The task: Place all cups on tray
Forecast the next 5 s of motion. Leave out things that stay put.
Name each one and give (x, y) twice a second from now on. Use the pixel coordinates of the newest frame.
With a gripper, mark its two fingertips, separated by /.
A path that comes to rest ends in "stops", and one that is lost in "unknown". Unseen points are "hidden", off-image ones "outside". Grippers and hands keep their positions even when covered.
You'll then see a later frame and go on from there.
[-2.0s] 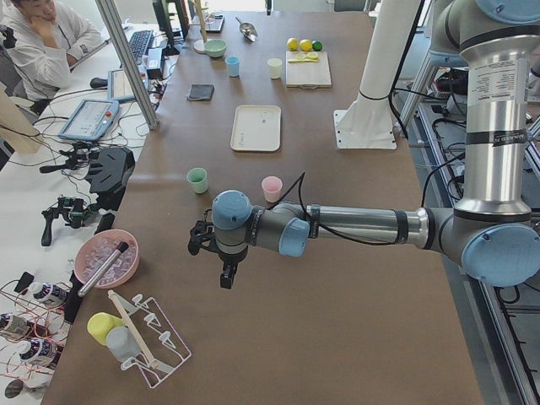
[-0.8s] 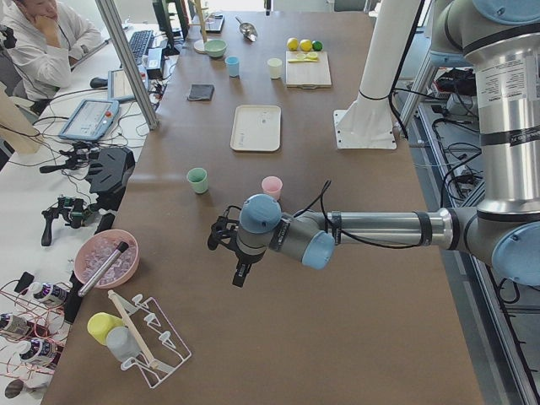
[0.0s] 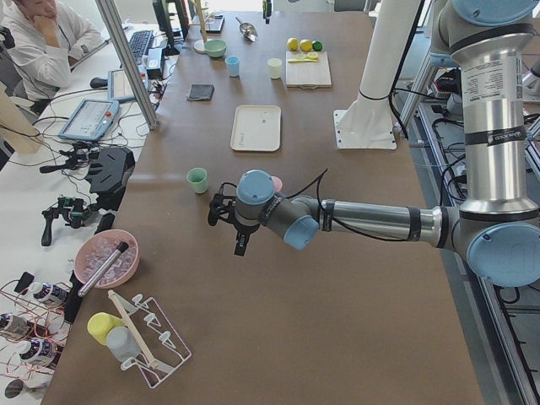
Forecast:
pink cup: (272, 189) (272, 189) (272, 189) (272, 189) (272, 189) (272, 189) (272, 190) (269, 176) (263, 150) (262, 135) (265, 132)
pale yellow cup: (274, 68) (274, 68) (274, 68) (274, 68) (272, 70) (265, 74) (259, 79) hidden hidden hidden hidden
robot's left gripper: (239, 250)/(245, 224) (239, 214)/(243, 191) (240, 197)/(242, 175) (242, 189)/(244, 168) (254, 193)/(256, 173) (269, 203)/(271, 184) (274, 204)/(276, 190) (271, 186)/(271, 185) (261, 153)/(261, 152) (262, 139)/(262, 139) (266, 138)/(266, 138)
robot's right gripper: (268, 28)/(266, 23) (269, 43)/(268, 38) (273, 58)/(272, 52) (274, 67)/(273, 61) (272, 69)/(271, 69) (265, 71)/(265, 71) (257, 74)/(257, 73) (257, 90)/(257, 89) (262, 100)/(262, 100) (263, 102)/(263, 100) (247, 78)/(249, 72)

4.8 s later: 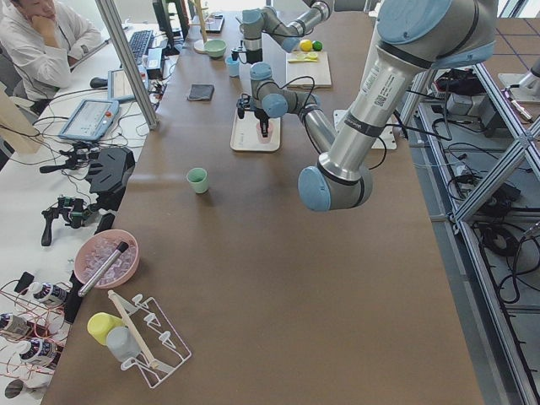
green cup: (197, 181) (197, 181) (197, 181) (197, 181) (197, 181) (197, 181) (197, 181) (198, 178) (199, 169) (210, 153) (228, 133)
blue cup: (233, 67) (233, 67) (233, 67) (232, 68) (230, 70) (231, 76) (244, 93) (253, 106) stops
robot's left gripper: (265, 137)/(265, 137) (265, 139)/(265, 137) (264, 140)/(264, 129) (255, 139)/(255, 124) (231, 162)/(235, 147) (212, 184)/(216, 168) (196, 190)/(200, 173) (195, 193)/(198, 179) (198, 180)/(198, 180) (209, 153)/(209, 152) (227, 137)/(227, 136)
robot's right gripper: (257, 95)/(258, 90) (237, 62)/(239, 55) (232, 59)/(233, 51) (237, 67)/(238, 59) (237, 67)/(237, 64) (232, 73)/(232, 73) (246, 94)/(246, 93) (256, 104)/(256, 103) (245, 94)/(247, 89) (238, 80)/(241, 74) (235, 76)/(238, 69)

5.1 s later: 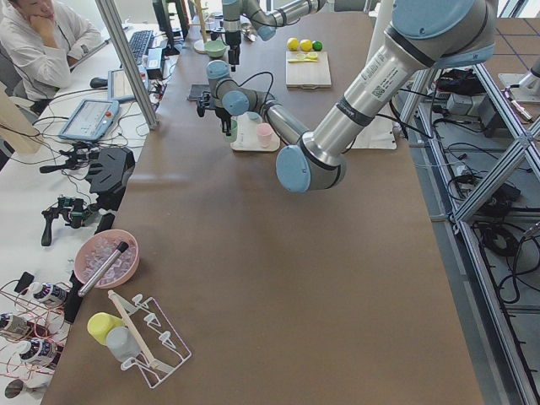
green cup: (229, 131) (237, 134) stops
robot's left gripper: (229, 136)/(229, 136) (239, 137)/(239, 134) (236, 138)/(237, 124) (220, 153)/(225, 136) (201, 205)/(213, 185) (208, 246)/(221, 222) (212, 253)/(220, 226) (215, 260)/(222, 232) stops
robot's right gripper: (235, 76)/(238, 69) (234, 73)/(237, 66) (233, 68)/(236, 61) (232, 48)/(234, 40) (239, 26)/(238, 18) (247, 22)/(245, 15) stops

